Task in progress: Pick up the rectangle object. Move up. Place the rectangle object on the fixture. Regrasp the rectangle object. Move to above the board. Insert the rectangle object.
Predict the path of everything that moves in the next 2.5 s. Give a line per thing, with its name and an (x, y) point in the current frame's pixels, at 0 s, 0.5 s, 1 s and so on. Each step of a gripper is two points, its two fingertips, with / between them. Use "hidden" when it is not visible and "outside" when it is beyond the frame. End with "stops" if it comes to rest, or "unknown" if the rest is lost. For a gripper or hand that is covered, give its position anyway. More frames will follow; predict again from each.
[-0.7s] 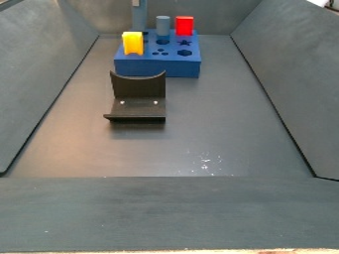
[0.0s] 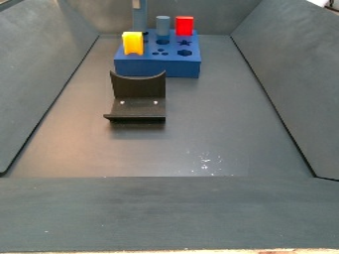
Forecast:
blue-gray rectangular block: (140, 16) (142, 23) (144, 29) stops
gripper: (138, 3)/(136, 7) (140, 14)/(139, 18) (141, 21)/(140, 26) stops

